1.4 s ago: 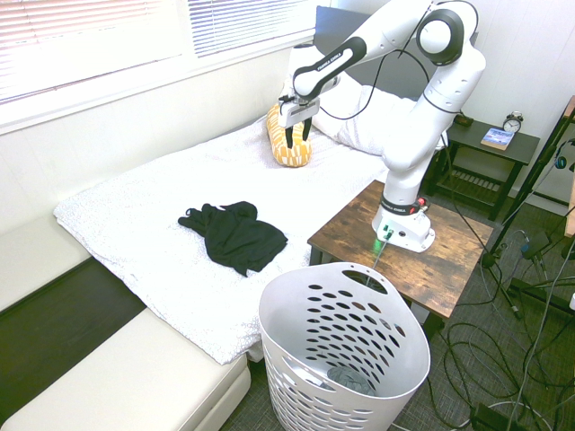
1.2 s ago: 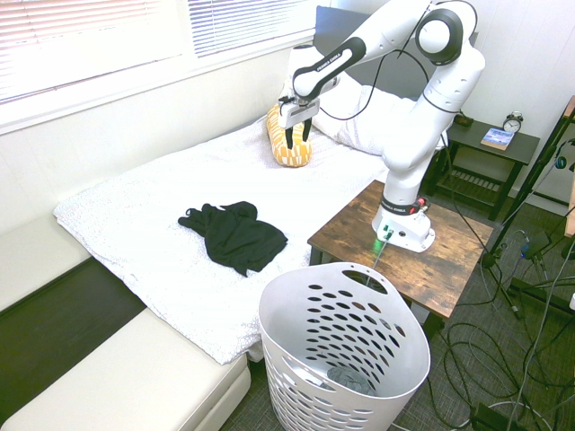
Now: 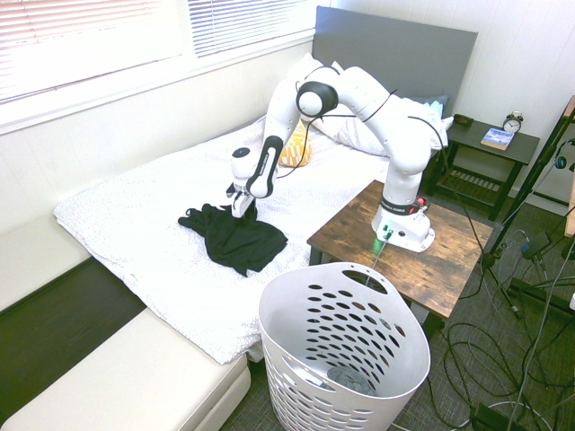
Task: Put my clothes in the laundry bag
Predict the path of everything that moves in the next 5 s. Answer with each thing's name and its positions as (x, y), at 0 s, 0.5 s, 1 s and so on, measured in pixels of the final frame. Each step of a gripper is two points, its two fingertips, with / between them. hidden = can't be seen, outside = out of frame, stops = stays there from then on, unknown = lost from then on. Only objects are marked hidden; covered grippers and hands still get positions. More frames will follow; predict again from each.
black garment: (236, 237) (235, 238) (236, 236) (236, 235) (236, 235) (233, 230) (239, 213) (262, 219) (291, 234) (316, 265) (328, 304)
robot gripper: (242, 231)/(250, 219) (238, 235)/(242, 229) (236, 229)/(238, 226) (237, 227)/(239, 224) (237, 224)/(239, 221) (233, 202)/(235, 200) (230, 169)/(232, 167) (261, 168)/(261, 165) (303, 180)/(300, 177) (336, 217)/(332, 214) (352, 256)/(347, 250)

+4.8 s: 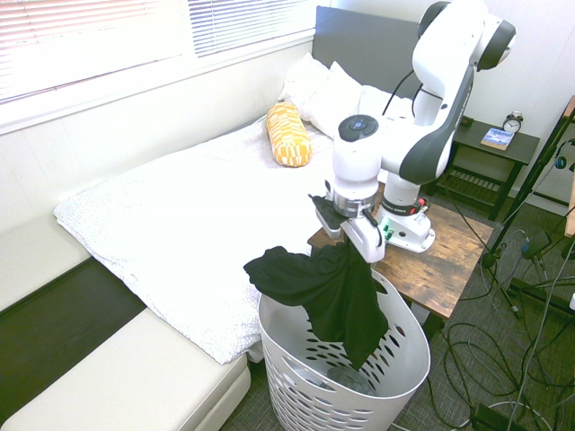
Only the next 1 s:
black garment: (330, 291) (326, 323) (322, 355)
robot gripper: (351, 250)/(348, 246) (353, 265)/(345, 255) (355, 280)/(343, 265)

